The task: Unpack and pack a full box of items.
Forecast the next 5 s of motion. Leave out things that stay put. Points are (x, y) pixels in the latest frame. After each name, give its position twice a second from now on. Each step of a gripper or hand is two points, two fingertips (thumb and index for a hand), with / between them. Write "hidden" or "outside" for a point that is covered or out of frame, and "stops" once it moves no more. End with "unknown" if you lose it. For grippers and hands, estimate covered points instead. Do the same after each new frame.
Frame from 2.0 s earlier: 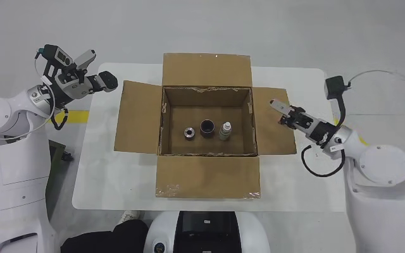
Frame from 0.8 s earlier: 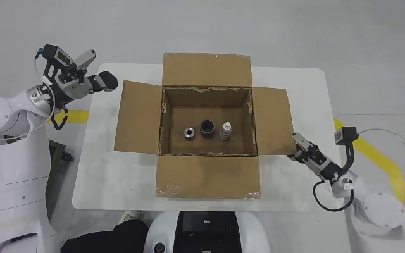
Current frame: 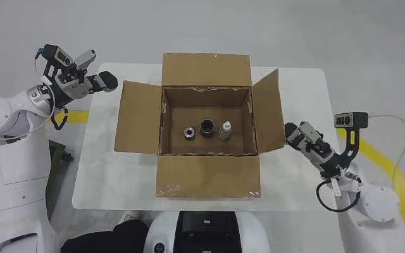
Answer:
robot's left gripper: (116, 80)/(93, 52) (116, 80)/(93, 52) (116, 80)/(93, 52) (116, 80)/(93, 52) (116, 80)/(93, 52) (116, 80)/(93, 52) (116, 80)/(93, 52) (116, 80)/(93, 52) (116, 80)/(93, 52) (115, 83)/(91, 60) (116, 105)/(106, 88)
robot's right gripper: (304, 124)/(279, 125) (270, 126)/(247, 127) (237, 134)/(225, 141) (233, 136)/(224, 146) (231, 136)/(224, 147) (234, 132)/(225, 143) (271, 120)/(255, 130) (320, 121)/(298, 129) stops

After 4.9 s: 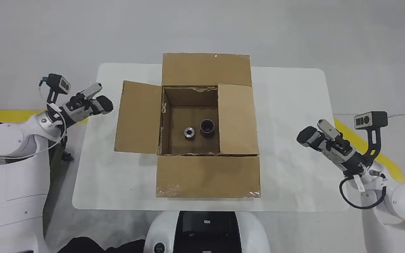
robot's left gripper: (111, 102)/(100, 85) (136, 97)/(123, 79) (156, 85)/(140, 64) (179, 94)/(174, 75) (183, 103)/(189, 91) (169, 79)/(167, 62) (146, 72)/(145, 53) (156, 68)/(159, 48) (167, 65)/(166, 40) (171, 59)/(155, 26) (173, 79)/(158, 45)

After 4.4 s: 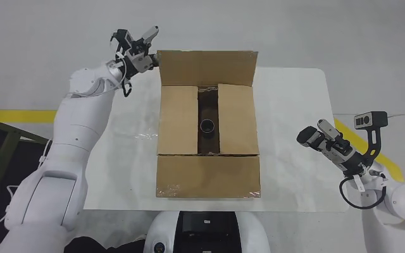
robot's left gripper: (170, 59)/(156, 28) (174, 75)/(157, 40) (171, 93)/(167, 68) (171, 99)/(173, 79) stops
robot's right gripper: (322, 121)/(299, 129) (322, 121)/(299, 129) (322, 121)/(299, 129) (322, 121)/(299, 129) (322, 121)/(299, 129) (334, 137)/(303, 143) (323, 168)/(294, 171) (290, 170)/(266, 176) (286, 170)/(252, 180) (292, 166)/(248, 177) (273, 142)/(239, 154)

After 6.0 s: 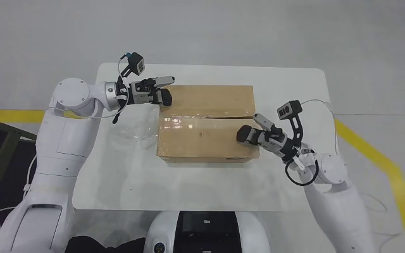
robot's left gripper: (171, 99)/(173, 79) (171, 99)/(173, 79) (171, 99)/(173, 79) (171, 99)/(173, 79) (171, 99)/(173, 79) (171, 99)/(173, 79) (171, 99)/(173, 79) (169, 92)/(168, 72) (136, 92)/(126, 73) (106, 115)/(110, 97) (95, 129)/(115, 115)
robot's right gripper: (258, 115)/(237, 130) (268, 102)/(246, 117) (272, 99)/(249, 117) (278, 101)/(252, 118) (266, 98)/(245, 118) (262, 99)/(246, 119) (257, 96)/(245, 116) stops

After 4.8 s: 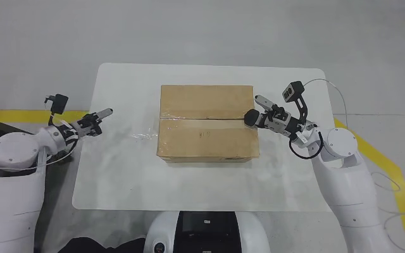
robot's left gripper: (98, 127)/(112, 110) (93, 128)/(123, 120) (92, 129)/(124, 123) (97, 130)/(130, 127) (97, 131)/(132, 134) (99, 130)/(135, 134) (107, 131)/(132, 135) (113, 131)/(131, 133) (119, 130)/(128, 132) (122, 129)/(123, 129) (108, 127)/(130, 129)

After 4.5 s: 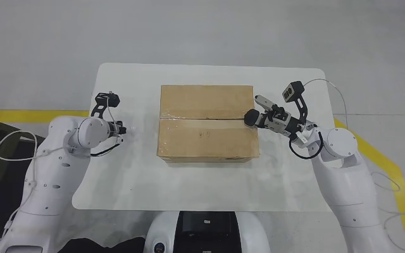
clear tape strip: (142, 132) (142, 132) (142, 132) (142, 131) (140, 130) (136, 125) (139, 113) (141, 102) (155, 96) (184, 97) (188, 111)
robot's left gripper: (122, 129)/(123, 129) (108, 127)/(130, 129) (111, 127)/(129, 129) (119, 128)/(125, 129) (123, 127)/(123, 127) (118, 115)/(119, 115) (115, 98)/(115, 98) (126, 77)/(126, 77) (155, 63)/(155, 63) (192, 67)/(192, 67) (189, 72)/(202, 70)

